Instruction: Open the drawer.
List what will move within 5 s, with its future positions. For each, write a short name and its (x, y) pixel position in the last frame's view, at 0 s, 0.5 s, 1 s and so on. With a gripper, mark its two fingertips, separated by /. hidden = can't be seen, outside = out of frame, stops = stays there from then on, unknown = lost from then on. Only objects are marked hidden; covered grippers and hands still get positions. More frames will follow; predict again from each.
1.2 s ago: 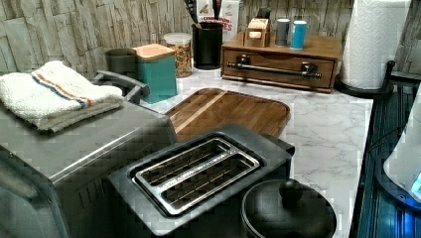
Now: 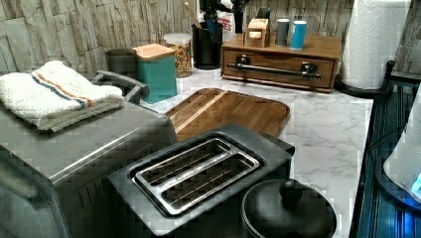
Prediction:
black robot gripper: (216, 42)/(222, 30) (232, 43)/(240, 32) (248, 44)/(258, 34) (256, 46)/(264, 35) (256, 50)/(263, 37) (256, 60)/(263, 47) (257, 74)/(263, 59) (257, 85)/(263, 69) (258, 87)/(263, 71) (258, 90)/(263, 73) (253, 94)/(259, 77)

